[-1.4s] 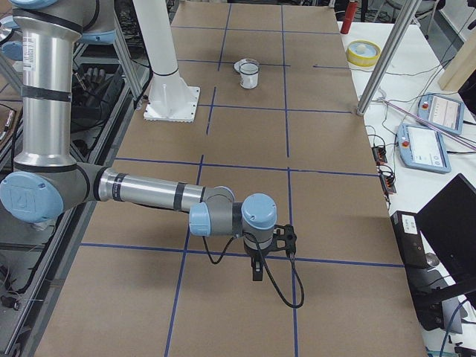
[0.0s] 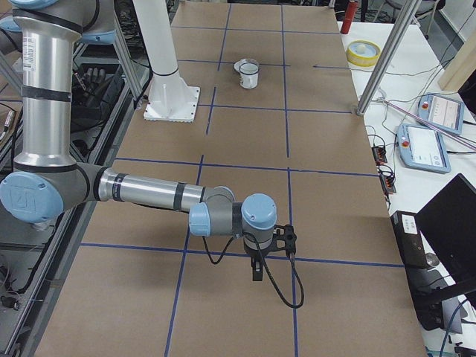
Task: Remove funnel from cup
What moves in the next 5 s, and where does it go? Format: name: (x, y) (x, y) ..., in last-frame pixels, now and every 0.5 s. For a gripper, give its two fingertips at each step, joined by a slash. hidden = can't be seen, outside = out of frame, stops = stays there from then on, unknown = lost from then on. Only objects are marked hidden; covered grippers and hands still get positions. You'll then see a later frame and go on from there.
clear glass funnel: (249, 68) (249, 68) (249, 68) (249, 68) (249, 68) (249, 68) (252, 62) (258, 47) (274, 51) (292, 61) (306, 68)
robot's left gripper: outside (293, 7)/(289, 11) (274, 41)/(273, 46) (256, 62)/(257, 69) (249, 70)/(250, 78) (248, 75)/(249, 79) (248, 74)/(248, 74) (258, 51)/(259, 51) (288, 47)/(289, 47) (308, 61)/(308, 60) (310, 66)/(311, 66)

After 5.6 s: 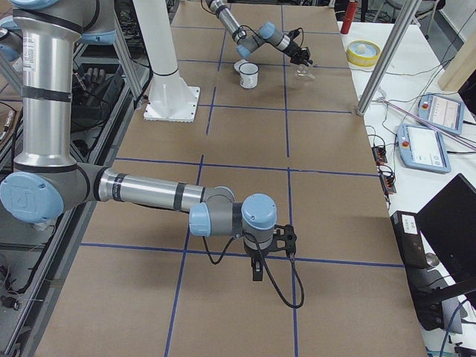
white lid with knob: (242, 65) (242, 65) (242, 65) (242, 65) (242, 65) (242, 65) (242, 65) (242, 65) (242, 65) (245, 60) (248, 54)
robot's left gripper: (308, 69)/(311, 67) (300, 64)/(310, 60) (283, 42)/(288, 46) (264, 29)/(264, 35) (248, 49)/(246, 56) (245, 58)/(244, 66) (245, 61)/(244, 68) (244, 63)/(243, 68) (244, 64)/(243, 68) (244, 57)/(244, 60) (247, 45)/(247, 48)

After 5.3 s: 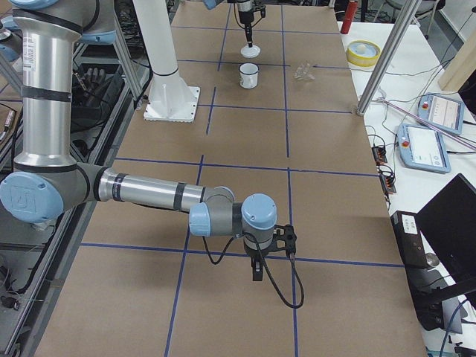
white lid with knob: (250, 51) (249, 60) (248, 66) stops
robot's left gripper: (250, 48)/(250, 51) (251, 61)/(251, 64) (248, 64)/(249, 67) (248, 64)/(249, 68) (248, 64)/(249, 68) (249, 58)/(250, 66) (267, 36)/(264, 44) (273, 8)/(268, 15) outside/(263, 4) outside/(261, 1) outside/(261, 0)

